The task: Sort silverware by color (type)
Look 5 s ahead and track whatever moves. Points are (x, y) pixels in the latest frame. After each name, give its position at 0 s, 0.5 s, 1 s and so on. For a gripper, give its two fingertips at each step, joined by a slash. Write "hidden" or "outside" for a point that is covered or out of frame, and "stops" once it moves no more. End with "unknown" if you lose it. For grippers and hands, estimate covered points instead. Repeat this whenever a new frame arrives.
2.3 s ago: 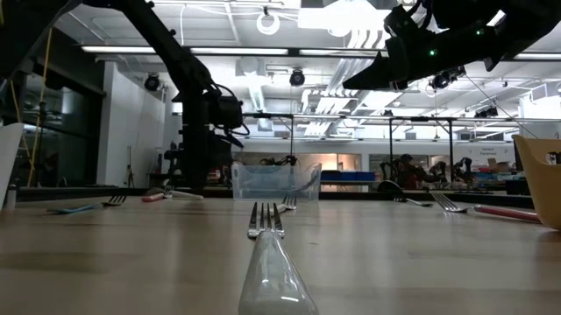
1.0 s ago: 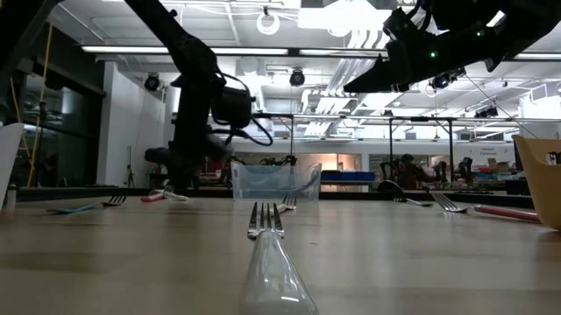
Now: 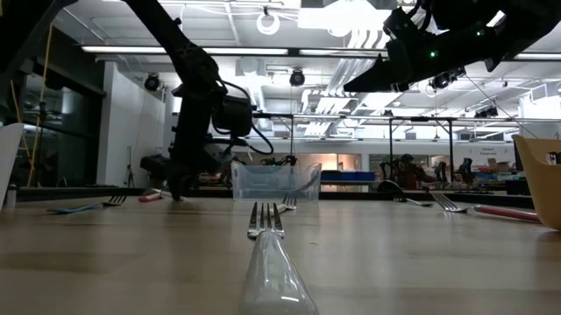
pink-handled fork: (155, 195) (148, 195) (148, 195) (148, 195) (148, 195) (146, 195) (144, 195) (144, 195) (144, 195) (147, 195) (149, 195)
robot's left gripper: (182, 198)/(177, 201) (180, 198)/(180, 198) (183, 195)/(183, 195) (187, 192)/(182, 196) (189, 194)/(185, 198) (184, 201)/(181, 203) (177, 198)/(177, 198) (182, 192)/(182, 192) (172, 188)/(168, 192) (169, 194)/(165, 197) (165, 192)/(165, 193)

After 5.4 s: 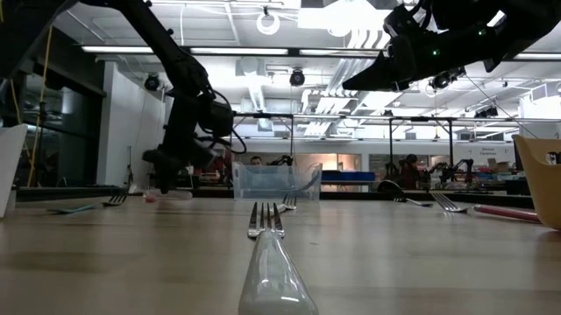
white-handled fork: (160, 194) (158, 194) (156, 194) (155, 194) (153, 194) (149, 194) (150, 195) (150, 195) (148, 195) (152, 196) (159, 197)
white plastic bin: (9, 164) (9, 164) (9, 166) (10, 168) (11, 169) (10, 168) (6, 161) (6, 161) (7, 161) (7, 157) (7, 153)
robot's left gripper: (164, 192)/(164, 192) (171, 189)/(170, 190) (161, 185)/(162, 190) (157, 192)/(160, 196) (154, 195)/(155, 196) (147, 192)/(147, 192) (160, 189)/(160, 190) (158, 193)/(158, 196) (158, 194)/(158, 194) (165, 195)/(165, 195) (171, 179)/(171, 179)

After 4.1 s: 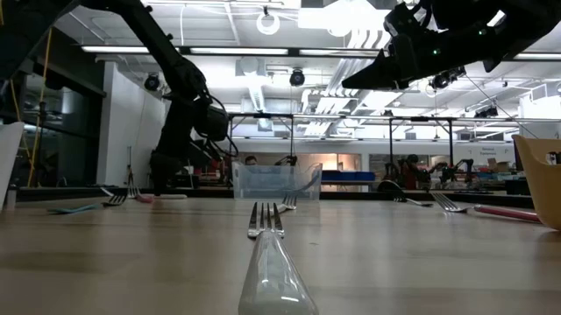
white-handled fork: (147, 195) (154, 196) (159, 197) (159, 197) (159, 197) (163, 197) (167, 196) (171, 196) (178, 183) (185, 170) (199, 147)
pink-handled fork: (139, 196) (141, 197) (143, 198) (143, 198) (143, 198) (146, 198) (149, 199) stops
robot's left gripper: (158, 194)/(158, 194) (166, 194)/(166, 194) (174, 173)/(174, 173) (188, 185)/(182, 189) (180, 204)/(175, 207) (184, 201)/(182, 202) (200, 184)/(200, 184) (203, 182)/(201, 183) (189, 198)/(186, 200) (184, 203)/(183, 203) (223, 136)/(223, 136)
robot's right gripper: (342, 84)/(342, 84) (342, 85)/(342, 85) (342, 85)/(342, 85) (341, 82)/(341, 82) (341, 82)/(341, 82) (342, 84)/(342, 84) (344, 108)/(344, 108) (329, 132)/(331, 134) (328, 129)/(329, 131) (327, 128)/(329, 130) (322, 109)/(323, 114)

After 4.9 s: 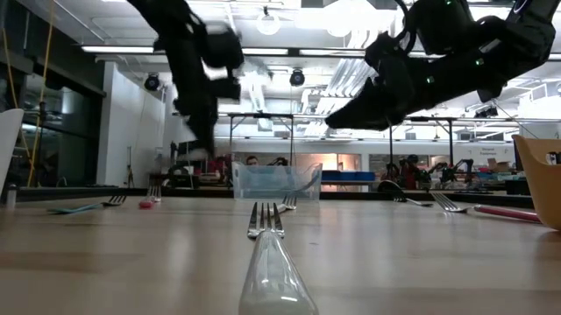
white-handled fork: (191, 159) (232, 98) (273, 37) (280, 29) (282, 26) hidden (508, 32) hidden hidden hidden hidden
robot's left gripper: (212, 157)/(212, 157) (268, 52)/(268, 51) (278, 6)/(278, 4) outside outside (266, 14)/(260, 4) outside outside outside outside outside
robot's right gripper: (326, 122)/(326, 125) (317, 82)/(318, 95) (293, 50)/(296, 67) (271, 30)/(272, 49) (267, 34)/(267, 36) (322, 19)/(322, 19) outside outside outside outside outside

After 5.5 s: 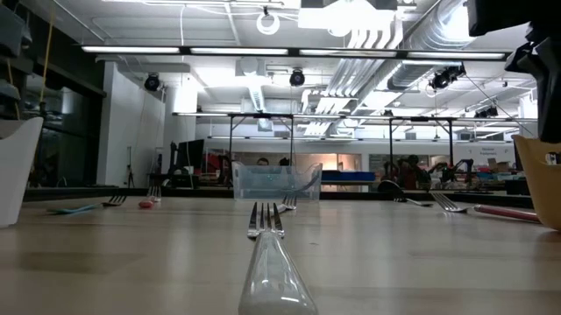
red-handled fork: (487, 209) (487, 209) (487, 209) (458, 193) (409, 165) (362, 122) (329, 38) (326, 32) (299, 41) (273, 51) (58, 15)
robot's left gripper: outside (2, 71)/(2, 71) (134, 63)/(134, 63) (175, 70)/(175, 70) (196, 63)/(196, 63) (226, 85)/(226, 82) (295, 60)/(307, 52) (328, 44)/(341, 31) (340, 32)/(343, 29) (308, 50)/(309, 48) outside
robot's right gripper: (555, 140)/(554, 140) (466, 107)/(466, 107) (448, 174)/(448, 175) (461, 203)/(473, 203) (451, 211)/(451, 211) (332, 99)/(333, 101) (322, 16)/(322, 18) (324, 4)/(324, 6) (323, 6)/(324, 9) (334, 15)/(339, 23) (345, 38)/(345, 39)

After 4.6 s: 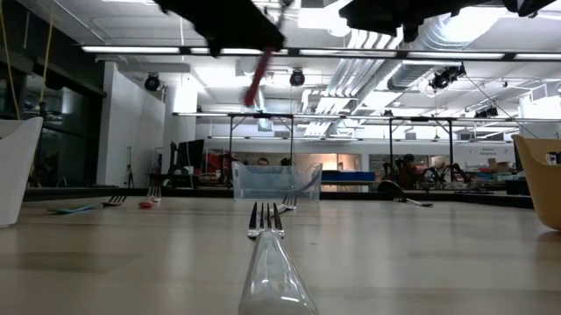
red-handled fork: (267, 53) (5, 5) hidden (14, 89) (9, 107) hidden hidden hidden hidden hidden hidden
robot's left gripper: (287, 46)/(288, 44) outside outside outside outside outside outside (9, 65)/(7, 63) (167, 102)/(167, 102) (229, 62)/(229, 62) (229, 73)/(229, 73)
robot's right gripper: (338, 14)/(343, 22) (345, 45)/(345, 45) (345, 56)/(345, 56) (345, 54)/(345, 54) (347, 59)/(347, 59) (347, 60)/(347, 60) (347, 63)/(347, 63) (351, 74)/(351, 74) (352, 106)/(353, 107) (383, 168)/(394, 168) (407, 180)/(420, 179)

